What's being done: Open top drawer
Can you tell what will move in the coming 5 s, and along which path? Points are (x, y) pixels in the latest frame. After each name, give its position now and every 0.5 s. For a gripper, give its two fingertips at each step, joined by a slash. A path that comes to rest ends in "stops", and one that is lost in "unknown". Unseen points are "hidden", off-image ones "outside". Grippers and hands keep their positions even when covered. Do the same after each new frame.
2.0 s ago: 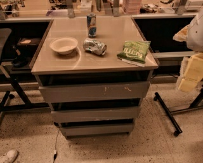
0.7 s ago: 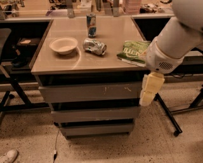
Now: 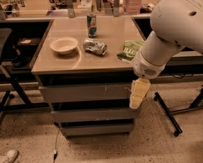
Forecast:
gray top drawer: (94, 87) (94, 87) (94, 87) (94, 87) (94, 87) (94, 87) (94, 87) (94, 90) (95, 93) (95, 95) (95, 98)
robot gripper with yellow fingers: (134, 107)/(131, 63) (128, 114)/(125, 72) (119, 118)/(118, 79) (115, 118)/(115, 83) (115, 116)/(115, 82) (116, 113)/(115, 82) (115, 115)/(114, 84) (115, 118)/(115, 86) (116, 124)/(116, 90) (117, 127)/(116, 92) (118, 130)/(116, 94)

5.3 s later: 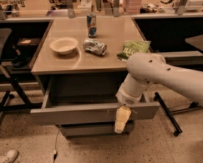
gray top drawer: (95, 100) (95, 100) (95, 101) (95, 104) (95, 106) (95, 108) (95, 110) (95, 112) stops
robot gripper with yellow fingers: (118, 132)/(116, 96) (117, 135)/(116, 99) (119, 140)/(118, 103) (121, 142)/(119, 105) (123, 148)/(121, 109) (125, 153)/(123, 113) (129, 162)/(126, 118) (131, 162)/(128, 120) (139, 159)/(136, 116) (150, 153)/(148, 108) (161, 148)/(160, 99)

